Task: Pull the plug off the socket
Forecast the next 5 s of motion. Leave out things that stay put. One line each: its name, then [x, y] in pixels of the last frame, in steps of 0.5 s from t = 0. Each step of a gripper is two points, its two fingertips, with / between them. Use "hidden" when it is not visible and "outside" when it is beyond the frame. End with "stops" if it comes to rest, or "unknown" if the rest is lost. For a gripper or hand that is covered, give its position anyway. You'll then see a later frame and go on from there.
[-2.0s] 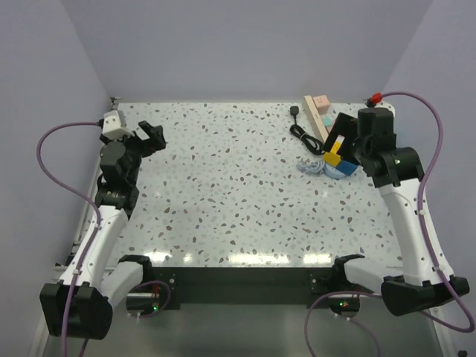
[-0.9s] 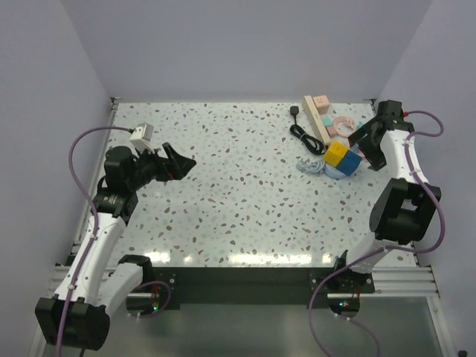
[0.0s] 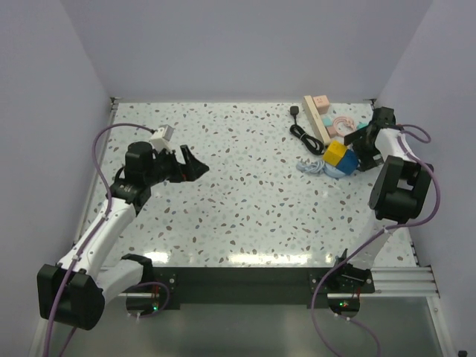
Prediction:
blue cube plug: [347, 162] [327, 170] [276, 180] [250, 181] [250, 181] [248, 180] [235, 182] stops
yellow cube plug: [335, 153] [313, 163] [259, 179] [233, 186] [233, 186] [231, 186] [223, 195] stops
light blue round socket with cord: [334, 167] [314, 175] [266, 190] [241, 194] [241, 194] [240, 194] [231, 198] stops
robot's left gripper: [189, 168]/[208, 167] [193, 168]/[212, 168] [197, 171]/[216, 171] [199, 174]/[219, 174] [216, 159]/[216, 159] [232, 172]/[232, 172] [230, 182]/[230, 182] [215, 156]/[215, 156] [197, 165]/[197, 165] [185, 176]/[185, 176] [184, 184]/[184, 184]
robot's right gripper: [345, 147]/[356, 168] [321, 156]/[335, 173] [256, 172]/[273, 187] [256, 143]/[276, 157] [279, 186]/[279, 186] [260, 186]/[260, 186] [244, 164]/[244, 164] [245, 163]/[266, 168] [225, 170]/[250, 176] [223, 175]/[247, 183] [223, 182]/[239, 188]

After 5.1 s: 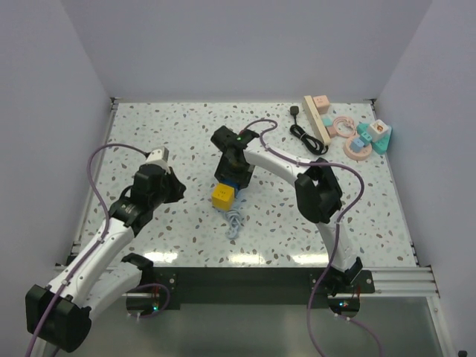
blue cube plug: [231, 184] [225, 184] [223, 180] [223, 179] [228, 179] [232, 179] [245, 162] [255, 153] [257, 152] [257, 154] [257, 159]
light blue round socket with cord: [229, 200] [219, 202] [219, 197] [219, 196] [224, 194] [225, 193] [221, 191] stops
robot's left gripper: [184, 186]/[185, 186] [188, 188]/[205, 187] [198, 186]/[213, 187] [204, 186]/[211, 186] [206, 185]/[213, 185] [210, 184]/[217, 184] [204, 186]/[211, 185] stops
robot's right gripper: [222, 183]/[239, 188] [214, 184]/[230, 185] [214, 178]/[227, 179] [215, 179]/[228, 180] [221, 178]/[235, 178] [224, 179]/[238, 180] [238, 157]/[252, 158] [247, 155]/[262, 157] [249, 151]/[265, 151] [250, 155]/[266, 154] [248, 154]/[267, 153]

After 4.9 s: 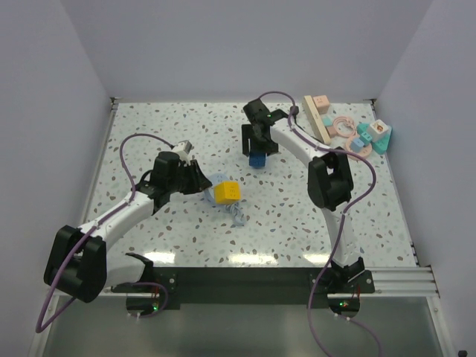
blue cube plug: [257, 158] [255, 171] [255, 171] hidden [255, 173] stops
yellow cube plug: [227, 192] [227, 192] [228, 193] [228, 192] [228, 194] [228, 194] [227, 194] [228, 194] [243, 188] [277, 175] [277, 181]
light blue round socket with cord: [218, 190] [218, 190] [219, 190] [219, 190] [218, 191] [216, 193] [216, 193] [216, 193] [214, 192] [209, 192] [208, 191]
robot's right gripper: [249, 155]/[267, 154] [245, 151]/[267, 151] [222, 184]/[243, 181] [217, 193]/[238, 190] [217, 200]/[231, 200] [217, 201]/[230, 200] [216, 201]/[229, 200] [216, 200]/[229, 200] [229, 187]/[243, 187] [268, 181]/[284, 182] [268, 184]/[284, 186]

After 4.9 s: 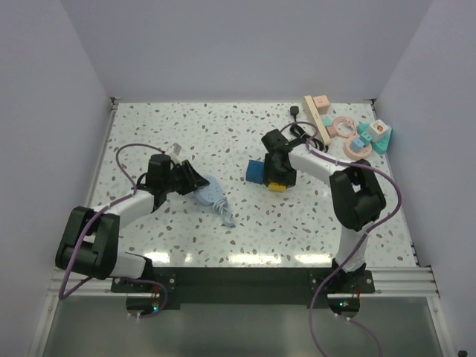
blue cube plug: [255, 172] [252, 171] [250, 170] [250, 170] [250, 170] [250, 170] [258, 182] [264, 204] stops
yellow cube plug: [277, 181] [271, 179] [264, 196] [263, 199] [263, 199] [263, 199] [263, 201] [268, 224] stops
light blue round socket with cord: [209, 191] [202, 188] [183, 186] [143, 189] [130, 199] stops
robot's left gripper: [202, 184]/[208, 182] [197, 182]/[203, 179] [184, 181]/[189, 177] [125, 186]/[128, 179] [112, 205]/[121, 182] [127, 196]/[141, 177] [146, 193]/[161, 178] [155, 190]/[169, 177] [169, 182]/[183, 172] [178, 177]/[193, 167] [184, 167]/[198, 157]
robot's right gripper: [269, 185]/[285, 187] [259, 181]/[278, 183] [258, 173]/[282, 177] [261, 169]/[286, 172] [257, 168]/[281, 170] [242, 152]/[264, 152] [252, 174]/[260, 173] [256, 183]/[274, 181] [303, 119]/[323, 124] [307, 124]/[327, 125] [310, 129]/[318, 130]

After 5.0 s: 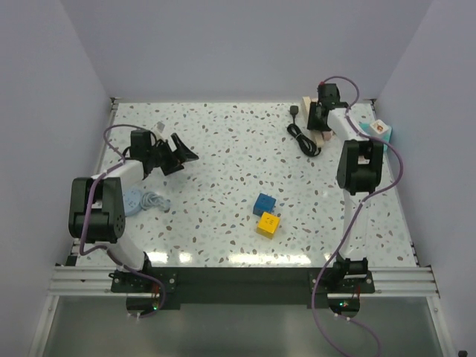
beige power strip with black cord: [313, 122] [253, 146] [232, 166] [233, 166] [233, 166] [231, 171] [229, 177] stops
large peach cube plug: [319, 106] hidden hidden [245, 148] [245, 148] [246, 152] [247, 157] stops
small teal plug: hidden hidden hidden [244, 168] [244, 168] [243, 172] [241, 178] [243, 179] [243, 181] [240, 181] [239, 181]
small pink plug: [328, 134] [265, 159] [245, 179] [244, 180] [244, 180] [242, 184] [240, 190] [242, 191] [241, 193] [238, 193] [235, 192]
robot's left gripper: [184, 167]/[198, 157] [183, 169]/[197, 160] [186, 169]/[201, 161] [215, 149]/[233, 145] [224, 153]/[243, 153] [230, 162]/[238, 162] [233, 172]/[240, 172] [236, 172]/[243, 172] [235, 174]/[242, 173] [230, 168]/[237, 167] [229, 176]/[235, 175]
robot's right gripper: [310, 129]/[318, 130] [251, 154]/[258, 154] [220, 173]/[237, 174] [258, 132]/[278, 139] [270, 138]/[290, 145] [264, 141]/[282, 148] [250, 148]/[266, 158] [246, 152]/[260, 163] [237, 157]/[247, 165] [235, 151]/[245, 158] [233, 162]/[242, 169]

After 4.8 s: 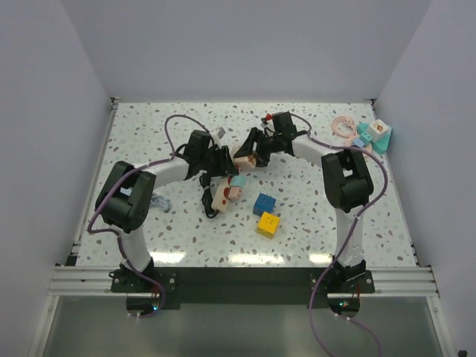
beige power strip with black cord: [230, 181] [231, 178] [230, 181] [218, 175] [213, 168] [214, 168] [216, 167] [220, 167] [223, 165] [226, 165] [229, 167]
large peach cube plug: [245, 160] [249, 156] [249, 160] [256, 165] [258, 169] [266, 181] [270, 189] [265, 189] stops
small teal plug: [238, 181] [241, 179] [240, 181] [228, 175] [222, 168] [223, 168] [225, 168] [229, 168] [232, 166] [234, 167] [238, 170]
small pink plug: [234, 193] [237, 191] [236, 192] [227, 186] [224, 180] [225, 180] [227, 179] [230, 179] [232, 176] [235, 178] [238, 180]
robot's left gripper: [230, 172]/[237, 171] [232, 171]/[238, 171] [232, 178]/[238, 177] [228, 166]/[234, 165] [212, 163]/[219, 161] [214, 163]/[221, 161] [216, 163]/[222, 161] [220, 162]/[226, 160] [225, 159]/[231, 157] [227, 161]/[233, 159] [227, 164]/[233, 162]
robot's right gripper: [236, 158]/[245, 165] [239, 156]/[249, 163] [236, 164]/[246, 171] [249, 152]/[258, 160] [247, 167]/[259, 173] [261, 181]/[275, 184] [260, 189]/[279, 192] [254, 174]/[276, 176] [234, 168]/[250, 170] [230, 169]/[234, 170] [233, 171]/[238, 172]

